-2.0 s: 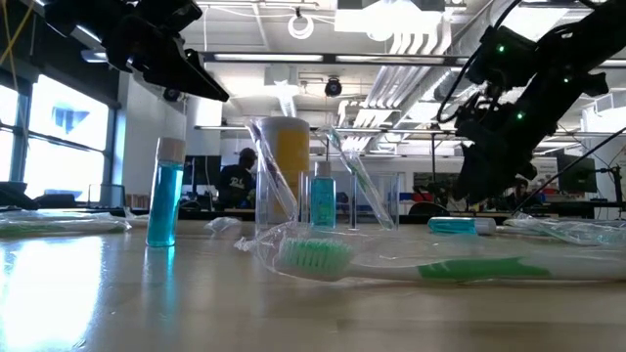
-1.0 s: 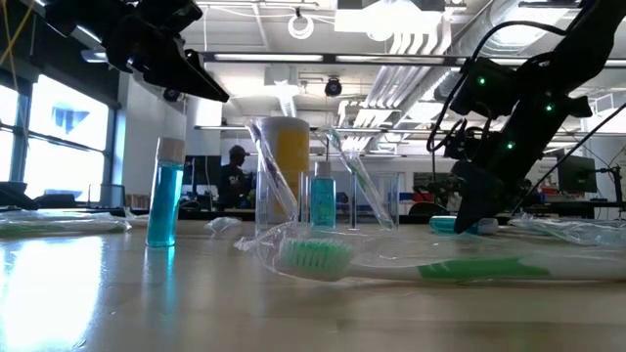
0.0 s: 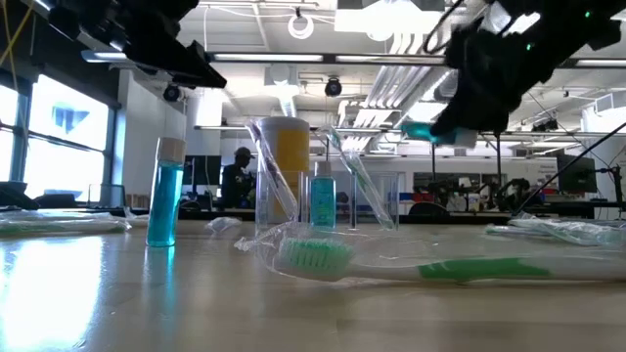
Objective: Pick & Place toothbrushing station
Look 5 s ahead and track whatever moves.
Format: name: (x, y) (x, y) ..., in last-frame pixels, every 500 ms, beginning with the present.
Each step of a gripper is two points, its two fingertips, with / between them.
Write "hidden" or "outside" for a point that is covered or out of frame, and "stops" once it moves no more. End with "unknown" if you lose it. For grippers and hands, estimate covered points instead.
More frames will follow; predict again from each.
small blue mouthwash bottle: (439, 134) (430, 88) (416, 75) (395, 69) (396, 66) stops
robot's left gripper: (223, 80)/(206, 69) (263, 63)/(242, 60) (298, 13)/(288, 40) (337, 14)/(325, 41) (359, 21)/(346, 50) (368, 24)/(356, 51) (369, 22)/(355, 48) (379, 32)/(366, 59) (379, 35)/(371, 51) (376, 44)/(371, 54) (378, 41)/(368, 61)
robot's right gripper: (429, 135)/(432, 143) (421, 73)/(419, 89) (411, 55)/(405, 76) (391, 56)/(383, 81) (393, 49)/(383, 74) (393, 50)/(384, 76) stops

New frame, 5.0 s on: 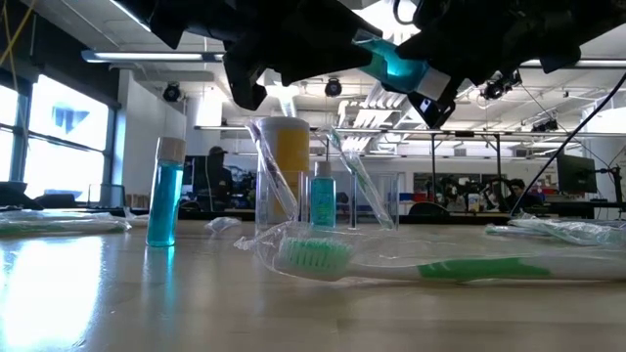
small blue mouthwash bottle: (399, 66) (401, 59) (376, 38) (349, 15) (331, 0) hidden hidden hidden (354, 0) (358, 31) (370, 77)
robot's left gripper: (378, 41)/(368, 61) (377, 43)/(370, 55) (372, 61)/(367, 72) (327, 36)/(323, 39) outside outside outside outside outside outside (250, 39)/(239, 34)
robot's right gripper: (396, 54)/(385, 79) (400, 44)/(387, 71) (381, 50)/(371, 84) (385, 66)/(371, 97) (371, 8)/(362, 35) outside outside outside outside (373, 27)/(371, 32) (383, 60)/(382, 65)

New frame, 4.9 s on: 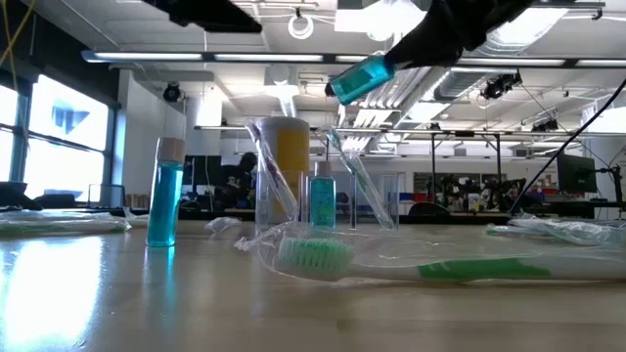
small blue mouthwash bottle: (373, 73) (355, 98) (343, 120) (337, 139) (338, 152) (340, 164) (339, 174) (338, 181) (338, 189) (334, 192) (329, 194)
robot's left gripper: (256, 32)/(247, 27) (223, 94)/(210, 97) (213, 116)/(205, 123) (216, 123)/(208, 127) (218, 120)/(211, 123) stops
robot's right gripper: (385, 60)/(385, 65) (361, 85)/(362, 90) (340, 118)/(341, 121) (351, 126)/(351, 129) (354, 132)/(354, 134) (349, 155)/(348, 157) (346, 154)/(346, 155) (345, 173)/(345, 174) (344, 173)/(343, 175) (340, 172)/(340, 173) (337, 169)/(337, 171)

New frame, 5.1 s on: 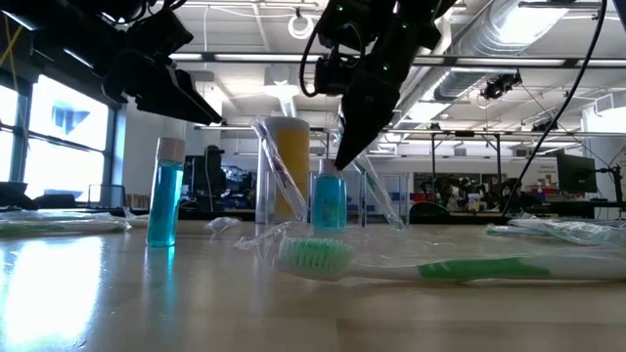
wrapped green and white toothbrush: (569, 231) (569, 231) (569, 231) (569, 231) (569, 231) (569, 231) (564, 230) (545, 227) (523, 153) (426, 38) hidden
robot's left gripper: (220, 117)/(211, 119) (219, 118)/(210, 120) (217, 122)/(207, 124) (213, 124)/(199, 124) (214, 123)/(199, 122) (210, 128)/(194, 127) (213, 124)/(198, 123) (207, 121)/(187, 111) (213, 110)/(194, 97) (220, 73)/(202, 37) (226, 41)/outside
robot's right gripper: (336, 166)/(337, 168) (340, 164)/(340, 166) (385, 111)/(385, 120) (517, 158)/(519, 159) (563, 214)/(571, 212) (576, 226)/(590, 222) (590, 262)/(605, 258) (585, 251)/(585, 251) (576, 172)/(577, 172) (428, 52)/(428, 51) outside

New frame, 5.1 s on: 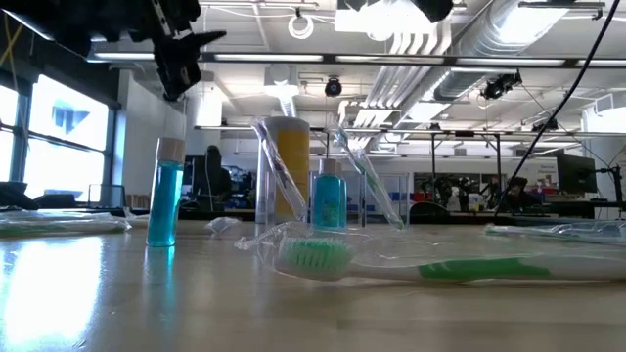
wrapped green and white toothbrush: hidden (254, 2) (245, 4) (235, 7) (227, 9) (217, 13) (215, 20) (220, 61) (233, 55) (245, 49) (266, 52)
robot's left gripper: (224, 25)/outside (235, 38)/outside (249, 49)/outside (255, 41)/outside (258, 47)/outside (264, 41)/outside (259, 27)/(256, 17) (257, 26)/(257, 25) (260, 23)/(259, 22) (257, 15)/(256, 14) (274, 19)/(273, 18)
robot's right gripper: outside (280, 9)/(279, 8) (274, 25)/(274, 24) (265, 22)/(264, 22) (263, 25)/(263, 24) (263, 28)/(263, 27) (263, 27)/(263, 26) (264, 28)/(263, 24) (290, 35)/(291, 11) (338, 53)/(341, 30) (404, 62)/(413, 51)

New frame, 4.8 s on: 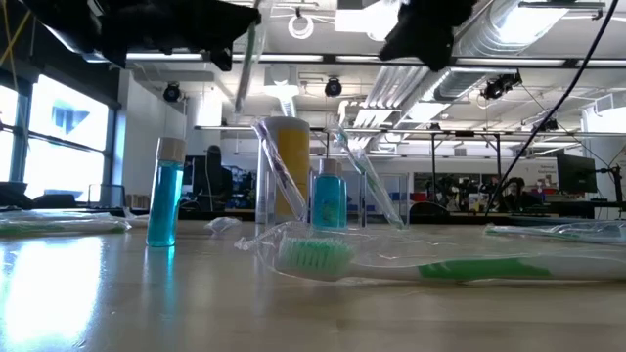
wrapped green and white toothbrush: (252, 45) (288, 63) (293, 99) (293, 131) (287, 154) (285, 167) (287, 167) (292, 166) (295, 166) (297, 166) (307, 166)
robot's left gripper: (261, 14)/(260, 14) (290, 39)/(290, 39) (295, 71)/(295, 71) (297, 109)/(297, 109) (292, 125)/(292, 124) (292, 144)/(292, 142) (293, 147)/(291, 142) (295, 139)/(291, 129) (293, 113)/(288, 104) (261, 91)/(253, 83) (234, 88)/(219, 77)
robot's right gripper: (380, 57)/(387, 41) (416, 70)/(425, 60) (422, 79)/(431, 70) (423, 81)/(431, 72) (422, 78)/(431, 69) (420, 76)/(429, 67) (419, 83)/(428, 74) (420, 84)/(429, 76) (445, 95)/(453, 92) (460, 92)/(460, 95) (406, 12)/(394, 30)

